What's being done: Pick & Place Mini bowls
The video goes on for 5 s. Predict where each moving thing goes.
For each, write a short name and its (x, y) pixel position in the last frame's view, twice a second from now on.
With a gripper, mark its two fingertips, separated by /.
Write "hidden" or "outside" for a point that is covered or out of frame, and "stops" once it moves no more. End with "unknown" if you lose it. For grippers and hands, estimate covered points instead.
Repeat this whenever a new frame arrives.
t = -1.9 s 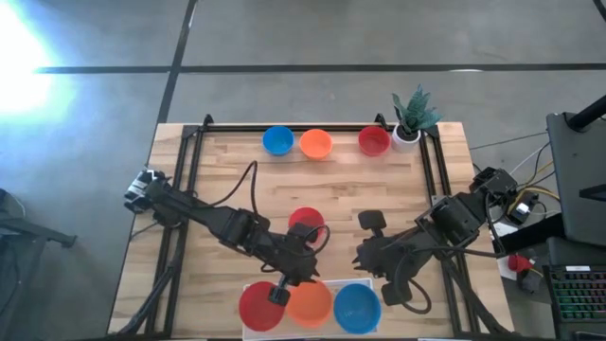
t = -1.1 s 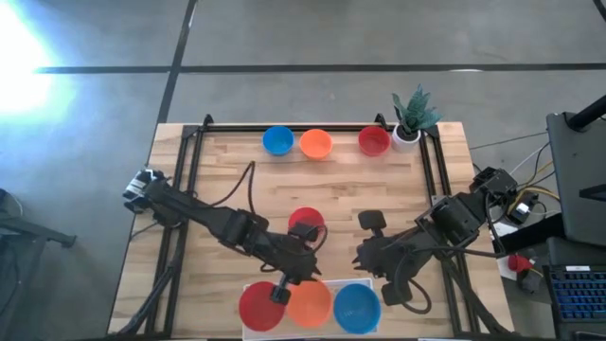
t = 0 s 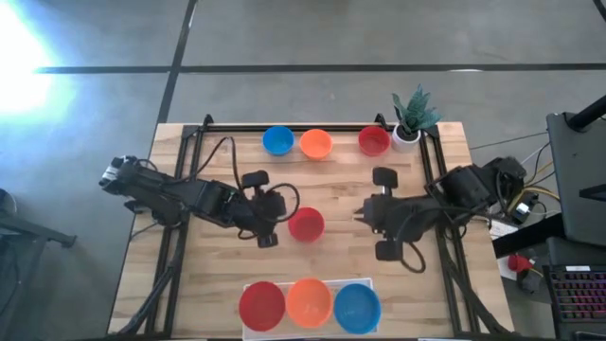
red mini bowl: (306, 224) (306, 224) (306, 224) (306, 224) (306, 224) (305, 224) (302, 224) (300, 224) (296, 216) (277, 204) (264, 221)
robot's left gripper: (283, 204)/(283, 209) (265, 193)/(267, 197) (272, 193)/(273, 197) (284, 200)/(286, 203) (290, 204)/(292, 208) (291, 209)/(293, 212) (292, 210)/(293, 213) (293, 211)/(294, 212) (292, 202)/(292, 202) (273, 188)/(273, 188) (261, 188)/(261, 188)
robot's right gripper: (356, 218)/(356, 215) (360, 203)/(360, 200) (358, 190)/(358, 187) stops

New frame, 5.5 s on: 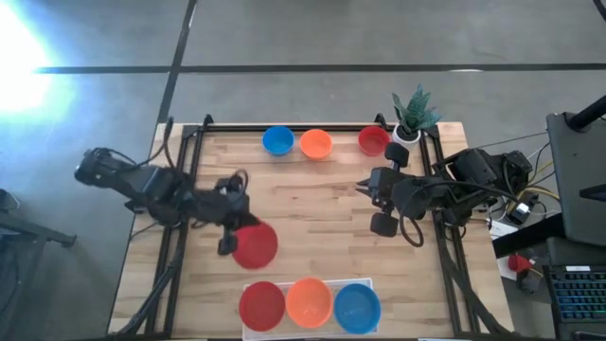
red mini bowl: (254, 244) (259, 278) (262, 305) stops
robot's left gripper: (259, 222)/(259, 222) (269, 269)/(269, 269) (271, 283)/(271, 283) (270, 284)/(269, 285) (271, 281)/(269, 287) (278, 238)/(278, 244) (269, 208)/(270, 215) (267, 197)/(268, 204) (267, 195)/(268, 201) (266, 187)/(267, 193) (265, 180)/(266, 186)
robot's right gripper: (357, 189)/(358, 186) (357, 189)/(358, 186) (357, 190)/(358, 187) (357, 190)/(358, 187) (356, 190)/(357, 187) (358, 170)/(360, 167) (369, 145)/(371, 142) (378, 141)/(380, 139) (374, 149)/(375, 147) stops

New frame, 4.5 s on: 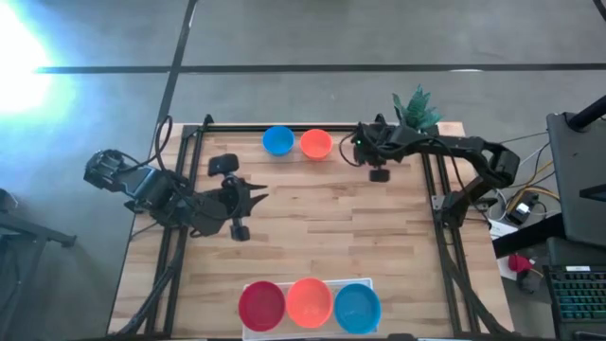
red mini bowl: hidden (374, 141) (374, 141) (374, 141) (375, 140) (376, 140) (375, 141) (375, 142) (374, 140) (365, 143) (347, 154)
robot's left gripper: (266, 187)/(267, 193) (265, 180)/(266, 186) (265, 177)/(267, 183) (266, 173)/(267, 179) (266, 171)/(267, 177) (266, 170)/(267, 176) (266, 170)/(267, 175) (266, 170)/(267, 175) (266, 170)/(267, 175) (266, 170)/(268, 176) (272, 176)/(273, 182)
robot's right gripper: (372, 156)/(372, 153) (374, 154)/(373, 152) (373, 154)/(374, 151) (373, 153)/(374, 151) (370, 150)/(371, 148) (371, 153)/(371, 150) (373, 153)/(374, 151) (373, 158)/(373, 156) (371, 155)/(371, 155) (368, 157)/(368, 157) (350, 173)/(350, 173)

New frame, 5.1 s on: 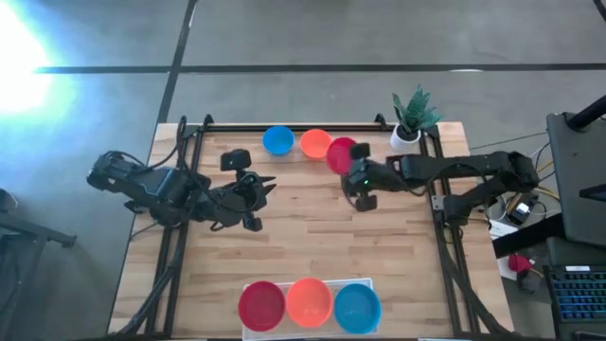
red mini bowl: (344, 156) (325, 167) (319, 169) stops
robot's left gripper: (274, 177)/(275, 182) (281, 173)/(283, 178) (288, 171)/(291, 176) (296, 160)/(299, 164) (298, 157)/(301, 161) (297, 155)/(301, 158) (297, 150)/(300, 154) (297, 151)/(301, 155) (292, 145)/(296, 148) (298, 162)/(301, 166) (294, 153)/(298, 156)
robot's right gripper: (345, 175)/(345, 175) (329, 182)/(329, 182) (324, 184)/(324, 184) stops

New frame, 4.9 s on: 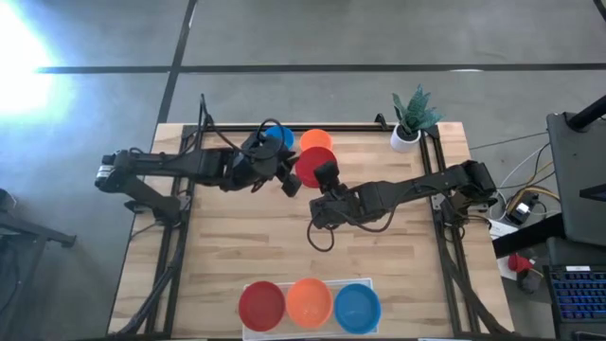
red mini bowl: (315, 167) (315, 167) (314, 167) (315, 167) (314, 169) (310, 172) (290, 168) (257, 220) (252, 260) (254, 289) (258, 296)
robot's left gripper: (294, 153)/(298, 157) (295, 154)/(298, 158) (295, 159)/(298, 163) (297, 156)/(300, 159) (298, 157)/(298, 158) (296, 157)/(296, 157) (279, 149)/(279, 149) (261, 197)/(261, 197) (257, 241)/(257, 241) (265, 269)/(265, 269) (268, 275)/(268, 275)
robot's right gripper: (321, 181)/(321, 181) (321, 182)/(321, 182) (320, 182)/(320, 182) (320, 182)/(320, 182) (319, 182)/(319, 182) (320, 187)/(318, 183) (327, 190)/(326, 186) (338, 196)/(339, 191) (342, 193)/(343, 188) (341, 200)/(341, 195) (341, 205)/(341, 200)

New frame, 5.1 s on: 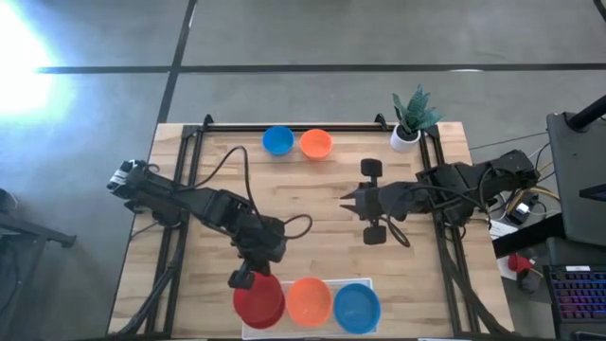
robot's left gripper: (267, 275)/(267, 275) (268, 275)/(267, 277) (268, 267)/(265, 272) (277, 216)/(276, 222) (275, 197)/(275, 203) (274, 197)/(274, 203) (269, 186)/(269, 193) (267, 181)/(267, 187) stops
robot's right gripper: (341, 205)/(341, 200) (341, 205)/(341, 200) (341, 202)/(341, 197) (346, 166)/(348, 162) (352, 152)/(355, 149) (343, 151)/(346, 150) (340, 162)/(343, 161) (335, 159)/(338, 158) (325, 154)/(328, 154) (328, 153)/(331, 153) (330, 148)/(333, 149)

